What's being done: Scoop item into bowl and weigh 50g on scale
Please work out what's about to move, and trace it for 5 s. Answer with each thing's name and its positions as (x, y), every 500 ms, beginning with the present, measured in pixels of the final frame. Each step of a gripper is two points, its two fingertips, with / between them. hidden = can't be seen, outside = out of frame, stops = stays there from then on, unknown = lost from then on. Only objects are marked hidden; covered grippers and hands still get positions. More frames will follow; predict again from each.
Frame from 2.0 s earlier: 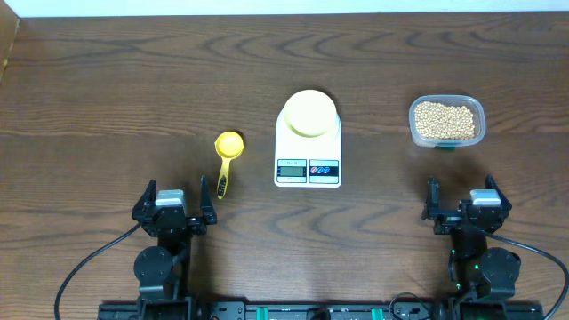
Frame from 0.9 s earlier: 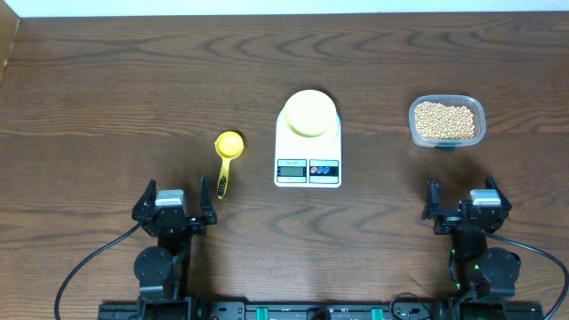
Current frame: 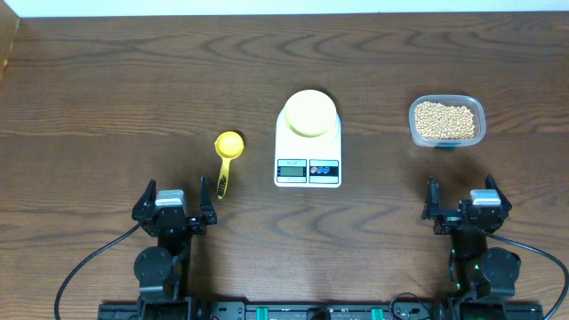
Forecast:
robot's left gripper: (156, 181)/(203, 180) (135, 171)/(188, 167) (116, 169)/(175, 166) (144, 139)/(196, 146) (163, 116)/(209, 121) (193, 151)/(232, 148) (204, 171)/(236, 169) (212, 171)/(241, 170) (221, 168)/(239, 168) (227, 171)/(233, 171) (234, 170)/(236, 170)

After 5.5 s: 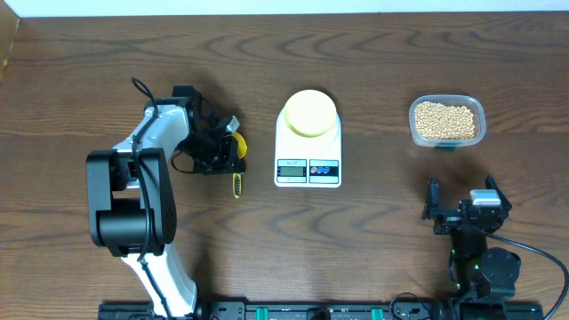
yellow measuring scoop: (236, 158) (230, 132) (225, 99) (220, 77) (216, 68) (215, 67) (249, 71) (311, 66) (350, 68) (351, 61) (343, 50)
robot's left gripper: (242, 170)/(243, 169) (242, 134)/(243, 134) (240, 102)/(240, 102) (236, 76)/(236, 75) (229, 68)/(229, 67) (227, 67)/(228, 66) (267, 75)/(267, 74) (330, 78)/(331, 78) (376, 84)/(377, 83) (371, 77)/(372, 77) (350, 56)/(351, 55)
robot's right gripper: (432, 178)/(484, 177) (432, 178)/(484, 177) (432, 178)/(484, 177) (432, 178)/(484, 177) (432, 178)/(484, 177) (432, 178)/(484, 177) (430, 175)/(481, 173) (417, 180)/(461, 164) (414, 166)/(448, 145) (416, 162)/(435, 139) (433, 103)/(424, 114)

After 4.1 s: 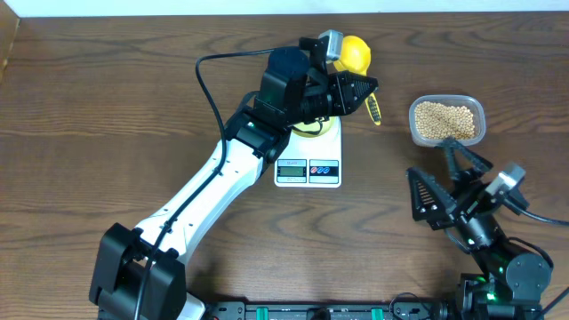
yellow measuring scoop: (357, 69) (349, 58) (340, 47) (343, 47) (361, 58) (363, 60) (365, 61) (366, 62) (368, 61) (376, 56) (392, 50)
robot's left gripper: (375, 81)/(376, 81) (361, 67)/(362, 66) (351, 51)/(352, 51) (361, 55)/(361, 54) (385, 74)/(386, 74) (385, 75)/(386, 74) (385, 74)/(386, 74) (385, 74)/(386, 74) (385, 75)/(388, 73) (376, 79)/(398, 68) (377, 84)/(400, 75)
robot's right gripper: (410, 168)/(440, 141) (421, 153)/(436, 134) (421, 96)/(408, 112) (385, 93)/(373, 108) (385, 94)/(377, 103) (384, 95)/(379, 101) (383, 96)/(380, 100) (383, 96)/(380, 99) (383, 97)/(383, 97) (387, 94)/(387, 94) (399, 88)/(399, 88)

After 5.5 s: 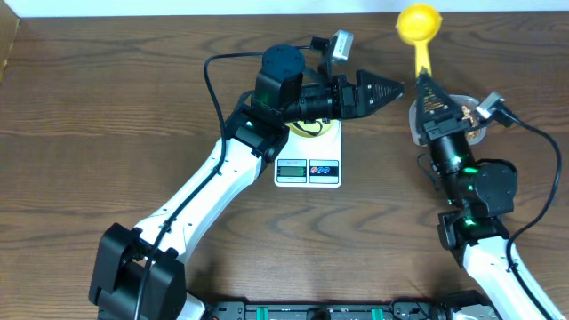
yellow measuring scoop: (421, 38) (442, 36) (443, 46) (443, 69) (442, 96) (440, 113) (439, 116) (438, 116) (438, 117) (435, 118) (429, 117)
robot's left gripper: (379, 92)/(402, 90) (375, 85)/(398, 93) (326, 61)/(350, 64) (291, 67)/(317, 59) (282, 71)/(310, 60) (282, 71)/(309, 60) (281, 71)/(309, 60) (280, 78)/(309, 66) (278, 84)/(309, 79) (242, 96)/(281, 91) (236, 102)/(276, 97)
robot's right gripper: (425, 78)/(425, 78) (440, 80)/(440, 80) (441, 84)/(441, 84) (445, 89)/(445, 89) (443, 126)/(443, 126) (441, 136)/(441, 136) (441, 138)/(441, 138) (441, 138)/(441, 138) (441, 139)/(441, 139) (439, 141)/(439, 141) (433, 141)/(433, 141)

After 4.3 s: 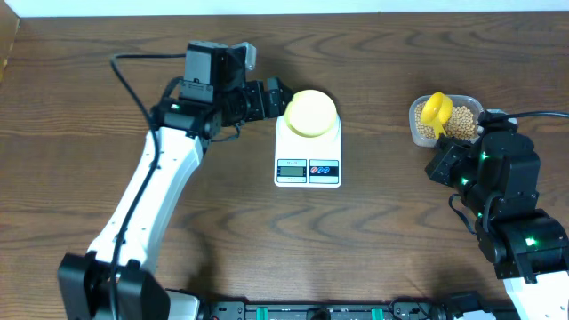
yellow measuring scoop: (437, 118) (431, 118) (425, 117) (421, 113) (421, 106) (428, 95) (432, 85) (439, 80) (436, 83) stops
robot's left gripper: (256, 98)/(291, 93) (237, 102)/(277, 97) (236, 102)/(276, 97) (230, 108)/(271, 103) (245, 108)/(271, 107) (291, 139)/(293, 139) (291, 159)/(292, 159) (290, 165)/(292, 165) (303, 173)/(304, 174) (319, 177)/(320, 178) (316, 172)/(317, 173)
robot's right gripper: (441, 140)/(441, 140) (434, 144)/(434, 144) (433, 138)/(433, 138) (427, 139)/(427, 139) (428, 132)/(428, 132) (435, 122)/(435, 122) (437, 113)/(437, 113) (444, 108)/(444, 108) (440, 109)/(440, 109) stops

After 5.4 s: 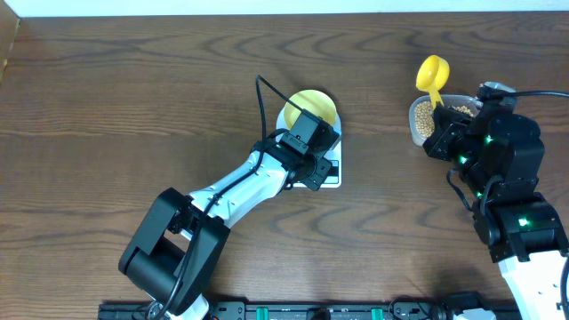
robot's left gripper: (319, 167)/(320, 168) (315, 168)/(316, 168) (316, 168)/(317, 169) (314, 169)/(315, 169) (314, 169)/(315, 170) (314, 170)/(315, 170) (312, 171)/(314, 172) (313, 171)/(314, 172) (312, 172)/(313, 173) (312, 172)/(313, 172) (306, 177)/(307, 178)

